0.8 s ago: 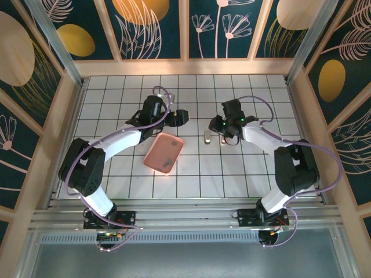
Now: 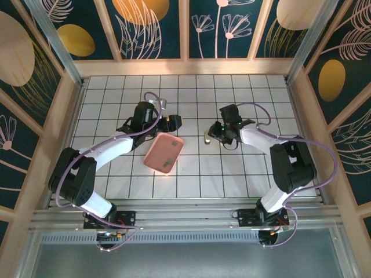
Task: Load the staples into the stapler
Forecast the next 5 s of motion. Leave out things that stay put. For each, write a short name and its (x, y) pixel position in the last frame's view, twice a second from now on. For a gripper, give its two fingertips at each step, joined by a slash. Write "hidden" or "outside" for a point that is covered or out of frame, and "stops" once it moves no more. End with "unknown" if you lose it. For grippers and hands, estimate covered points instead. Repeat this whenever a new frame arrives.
robot's right gripper: (211, 134)/(216, 137) (207, 134)/(211, 136) (213, 133)/(220, 136) (227, 131)/(236, 133) (225, 134)/(233, 136) (223, 133)/(230, 134) (221, 132)/(229, 132) (222, 136)/(226, 136) (217, 134)/(221, 134) stops

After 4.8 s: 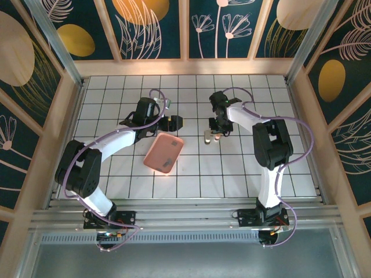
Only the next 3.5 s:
robot's left gripper: (170, 120)/(182, 121) (170, 121)/(182, 122) (164, 114)/(178, 116) (139, 96)/(160, 98) (110, 101)/(132, 99) (99, 124)/(120, 119) (96, 133)/(116, 129) (96, 127)/(117, 123)
robot's right gripper: (215, 133)/(219, 133) (216, 133)/(219, 133) (215, 128)/(223, 128) (231, 109)/(242, 110) (243, 108)/(263, 111) (251, 119)/(271, 123) (252, 126)/(272, 129) (252, 124)/(271, 127)

